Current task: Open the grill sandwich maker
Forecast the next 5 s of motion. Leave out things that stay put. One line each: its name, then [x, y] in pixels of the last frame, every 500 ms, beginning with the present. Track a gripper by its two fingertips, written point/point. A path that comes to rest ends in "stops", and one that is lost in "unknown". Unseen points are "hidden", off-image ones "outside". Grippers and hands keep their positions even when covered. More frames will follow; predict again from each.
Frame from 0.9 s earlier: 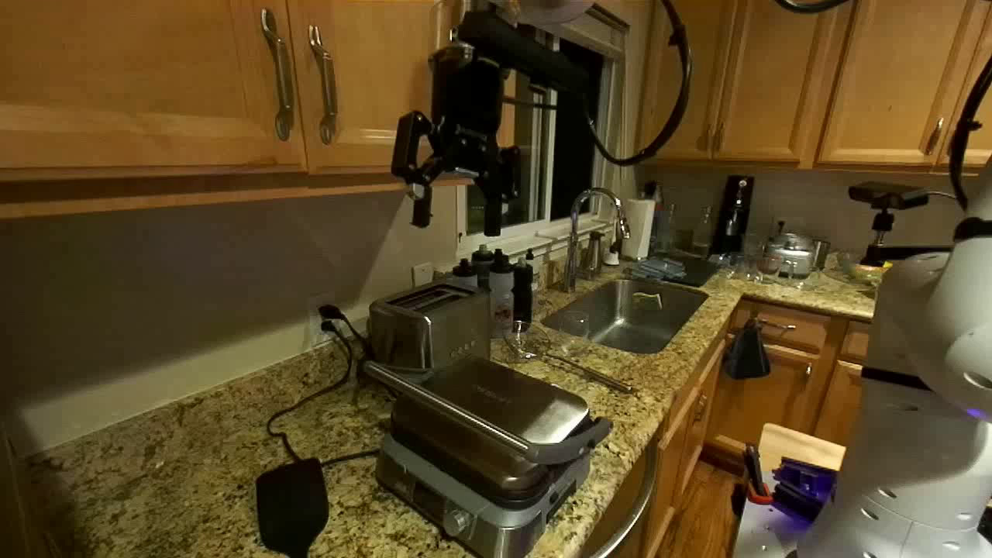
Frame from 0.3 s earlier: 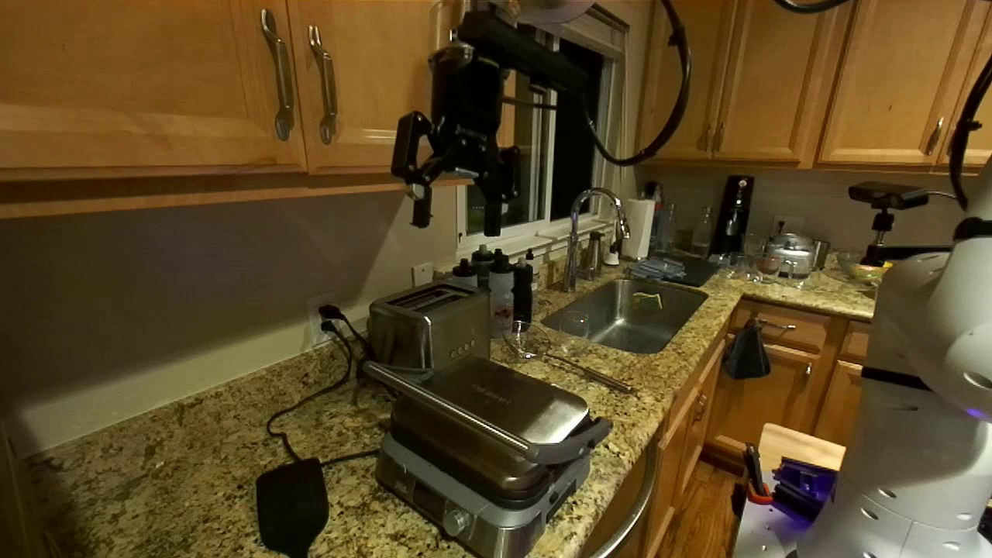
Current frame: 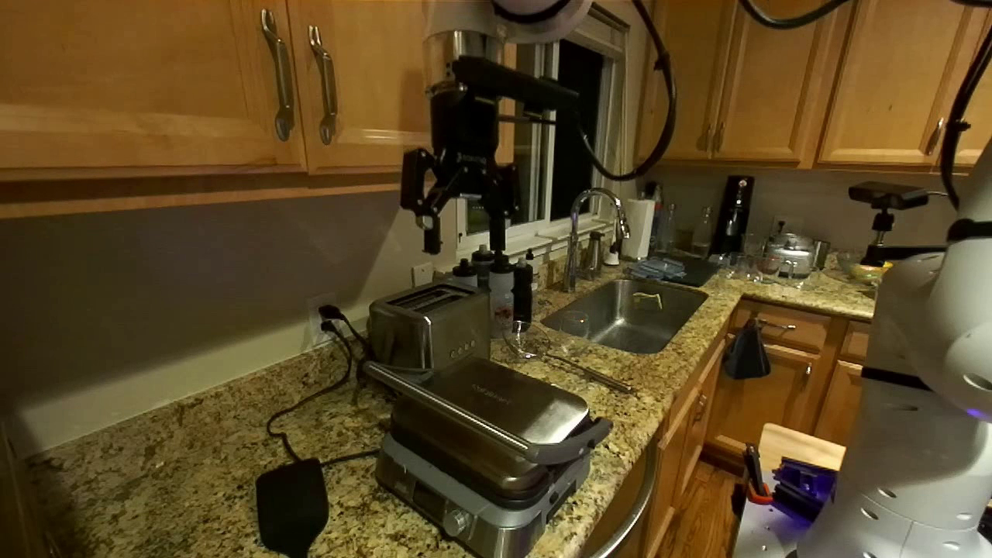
steel grill sandwich maker lid: [487, 420] [487, 420] [487, 420] [487, 420] [487, 420] [487, 420] [487, 420] [487, 420] [489, 414] [496, 393] [503, 371]
black two-finger gripper: [432, 253]/[498, 253] [399, 312]/[474, 304] [391, 354]/[466, 338] [395, 387]/[465, 363] [400, 420]/[464, 388] [408, 441]/[465, 410] [416, 439]/[453, 418] [425, 431]/[440, 421] [432, 419]/[446, 408] [458, 379]/[472, 370] [484, 339]/[498, 332]

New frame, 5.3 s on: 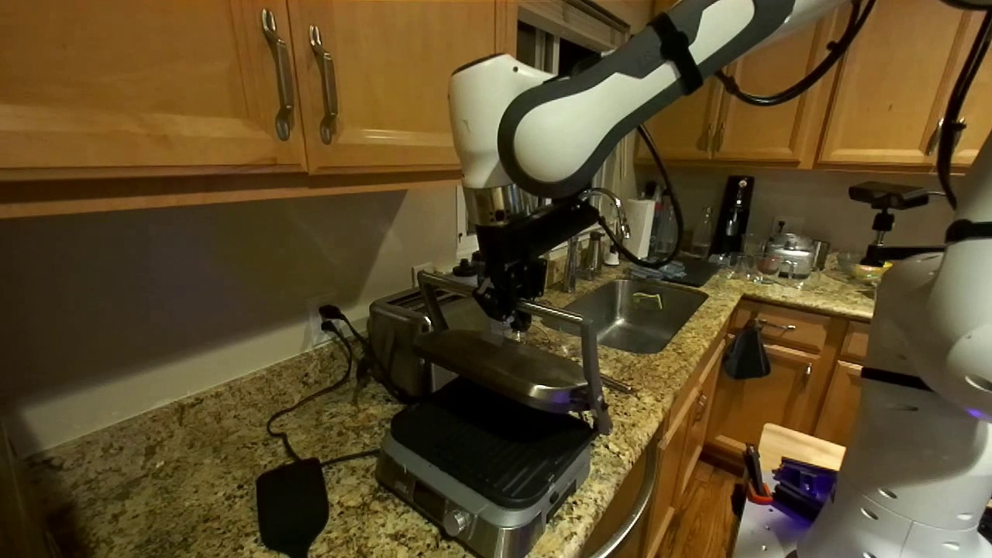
steel grill sandwich maker lid: [507, 360] [508, 357] [510, 355] [529, 338] [543, 335] [550, 337] stops
black two-finger gripper: [498, 318]/[511, 312] [500, 315]/[514, 309] [502, 313]/[516, 307] [543, 288]/[557, 284] [573, 284]/[587, 281] [589, 293]/[602, 290] [595, 301]/[608, 298] [591, 303]/[610, 299] [584, 303]/[621, 292] [590, 291]/[621, 276] [598, 277]/[629, 261]

